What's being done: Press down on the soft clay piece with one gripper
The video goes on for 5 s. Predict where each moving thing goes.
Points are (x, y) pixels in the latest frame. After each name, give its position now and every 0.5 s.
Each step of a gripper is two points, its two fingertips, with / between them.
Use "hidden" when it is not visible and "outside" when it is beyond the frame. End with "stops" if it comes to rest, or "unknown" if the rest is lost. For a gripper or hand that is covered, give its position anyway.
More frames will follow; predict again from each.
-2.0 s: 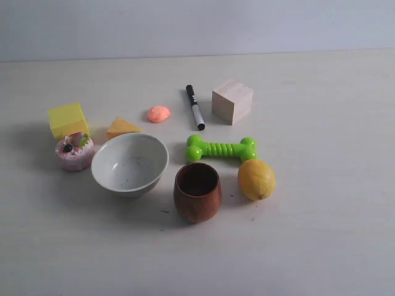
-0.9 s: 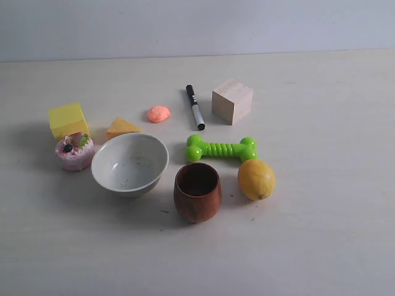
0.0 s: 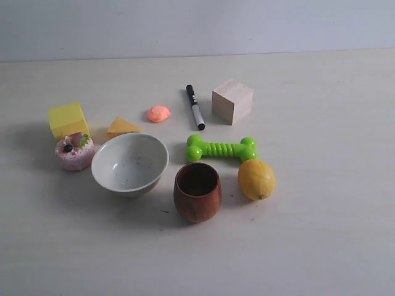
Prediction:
robot's right gripper: outside outside outside (215, 3)/(217, 3) (195, 59)/(196, 59) (194, 45)/(195, 45) (189, 22)/(190, 22) (160, 47)/(161, 47) (163, 59)/(164, 59) (150, 1)/(152, 1) (159, 19)/(160, 19)

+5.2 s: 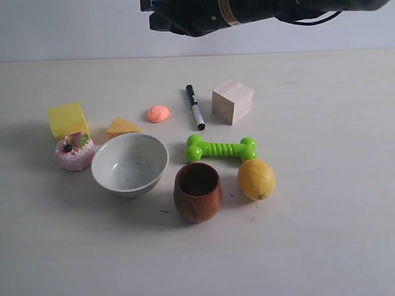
robot's right gripper: (152, 20)/(154, 21) (178, 6)/(179, 6) (190, 33)/(191, 33) (170, 67)/(172, 67) (168, 88)/(169, 88) (161, 95)/(162, 95) (155, 92)/(156, 92) (155, 95)/(156, 95) (154, 99)/(155, 99) (159, 100)/(160, 99) (161, 106)/(162, 106)

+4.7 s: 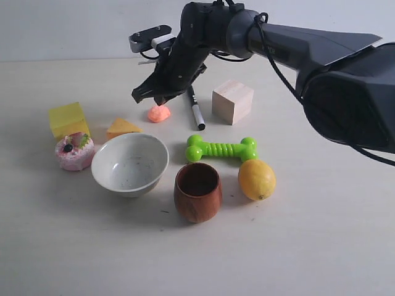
robot's right gripper: (159, 99)/(160, 99) (161, 108)/(162, 108) (161, 111)/(162, 110) (161, 114)/(162, 114) (161, 116)/(162, 116) (161, 117)/(162, 117) (161, 118)/(162, 117) (161, 115)/(162, 115) (161, 114)/(162, 114) (160, 113)/(163, 112) (158, 114)/(165, 111)

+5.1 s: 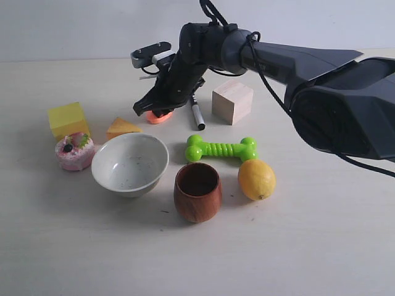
robot's right gripper: (158, 114)/(165, 111) (159, 113)/(165, 110) (161, 112)/(164, 111) (161, 97)/(163, 95) (161, 70)/(161, 70) (162, 54)/(162, 54) (169, 57)/(169, 57) (187, 6)/(187, 6) outside outside outside

